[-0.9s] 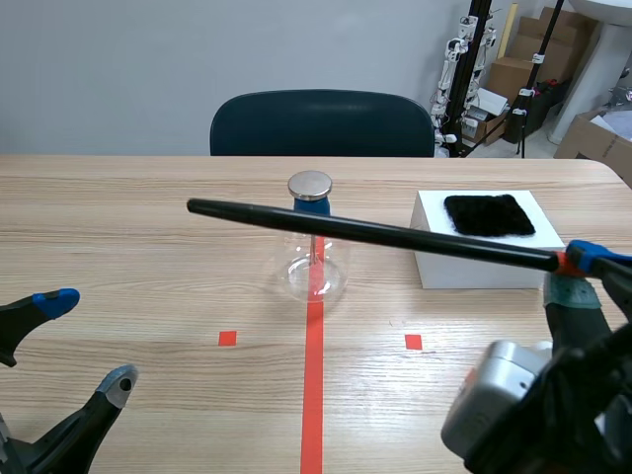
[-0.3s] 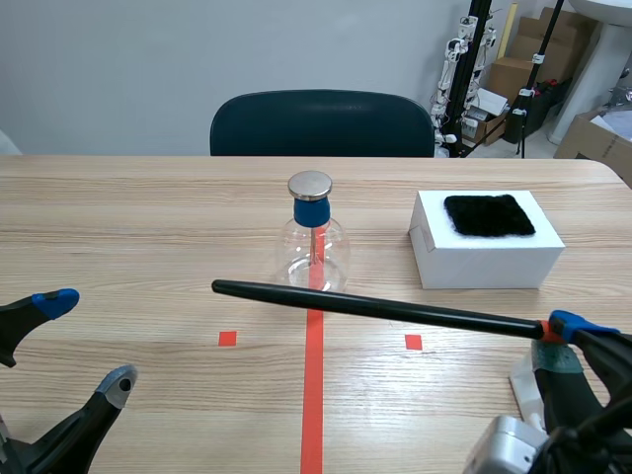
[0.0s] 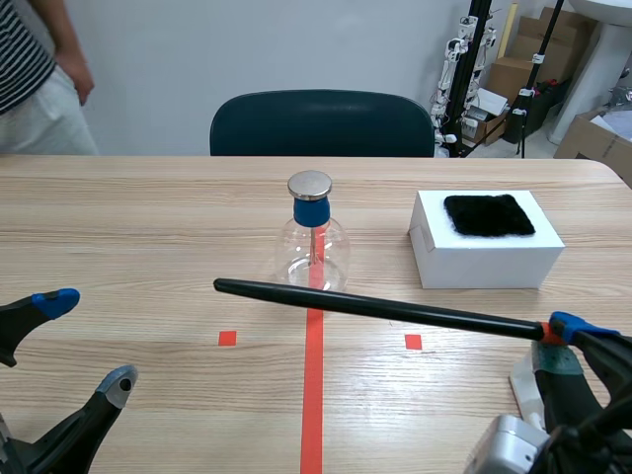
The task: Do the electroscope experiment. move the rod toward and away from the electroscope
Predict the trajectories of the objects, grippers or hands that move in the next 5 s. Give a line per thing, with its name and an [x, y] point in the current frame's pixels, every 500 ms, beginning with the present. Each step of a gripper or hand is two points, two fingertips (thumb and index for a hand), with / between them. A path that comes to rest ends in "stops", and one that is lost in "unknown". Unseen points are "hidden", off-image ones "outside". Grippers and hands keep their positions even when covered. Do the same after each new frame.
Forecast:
black rod with red band: [414, 313] [423, 289] [596, 173] [628, 11] [497, 103] [471, 122] [445, 142] hidden [419, 164] [392, 258] [403, 289]
hand on the left: outside outside outside [84, 103]/[76, 101] [107, 90]/[101, 95] outside outside outside outside outside outside
hand on the right: [82, 104]/[87, 96] [134, 109]/[142, 114] [172, 87]/[179, 91] [261, 69]/[267, 73] [278, 62]/[282, 59] outside outside outside outside outside outside
robot's right gripper: [550, 331]/[560, 319] [570, 323]/[583, 311] outside outside [594, 93]/[599, 79] [529, 126]/[531, 115] [523, 132]/[524, 120] outside [590, 167]/[605, 150] [554, 298]/[567, 282] [569, 352]/[581, 337]

